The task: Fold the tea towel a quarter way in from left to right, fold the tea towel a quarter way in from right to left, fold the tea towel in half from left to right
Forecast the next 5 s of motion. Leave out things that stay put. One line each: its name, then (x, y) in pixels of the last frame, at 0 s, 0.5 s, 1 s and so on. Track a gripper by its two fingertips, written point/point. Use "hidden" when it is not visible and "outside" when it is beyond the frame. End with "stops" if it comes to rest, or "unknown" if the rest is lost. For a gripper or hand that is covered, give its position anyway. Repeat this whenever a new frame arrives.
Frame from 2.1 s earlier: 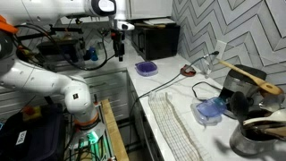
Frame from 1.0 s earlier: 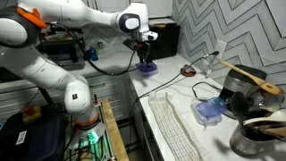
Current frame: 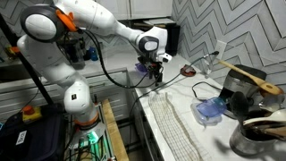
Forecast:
checked tea towel: (175, 129) (175, 129) (175, 129) (175, 129) (175, 129) (176, 129) (177, 129) (179, 132) (180, 134) (182, 136) (184, 139)
gripper: (157, 86)/(151, 80) (163, 93)/(157, 86) (164, 99)/(157, 91) (162, 101)/(156, 93) (161, 99)/(159, 96) (163, 99)/(162, 98) (169, 101)/(169, 100) (170, 101)/(169, 101) (175, 114)/(175, 113) (180, 128)/(180, 127) (185, 137)/(185, 135)

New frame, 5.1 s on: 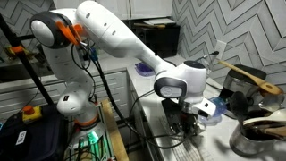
gripper: (186, 138)/(185, 136) (192, 148)/(189, 140) (202, 158)/(194, 138) (202, 155)/(194, 133) (204, 159)/(196, 138) outside outside outside outside outside outside

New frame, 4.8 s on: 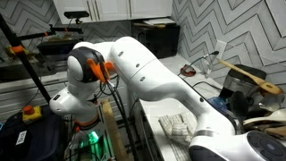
gripper: outside outside outside outside (196, 159)/(195, 158) (194, 145)/(187, 135) (187, 132)/(176, 117) (181, 128)/(172, 114) (178, 123)/(169, 110) (178, 118)/(172, 106) (184, 120)/(177, 109)

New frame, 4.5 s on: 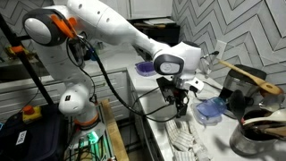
checked tea towel: (187, 142) (187, 142) (187, 142) (187, 142) (187, 141) (188, 139) (190, 141) (193, 143) (198, 150) (200, 152) (204, 146)
black serving spoon: (238, 108) (238, 108) (238, 108) (238, 108) (238, 108) (238, 108) (238, 108) (238, 108) (255, 115) (256, 114) (244, 109)
gripper: (178, 118)/(171, 106) (184, 120)/(177, 108) (184, 125)/(178, 114) (182, 127)/(179, 122) (178, 124)/(177, 124) (183, 120)/(182, 120) (187, 121)/(187, 121) (195, 130)/(194, 129) (206, 152)/(205, 151) (208, 159)/(207, 159) (207, 142)/(206, 141)

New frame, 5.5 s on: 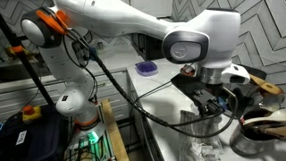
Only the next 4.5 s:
checked tea towel: (200, 139) (196, 132) (195, 138) (195, 143) (196, 147) (197, 149) stops
gripper: (203, 120)/(202, 119) (196, 106)/(195, 105) (193, 122)/(192, 121) (198, 137)/(197, 137) (204, 148)/(203, 147) (204, 157)/(203, 156) outside/(200, 156) outside/(200, 155) outside/(199, 148) outside/(192, 135)

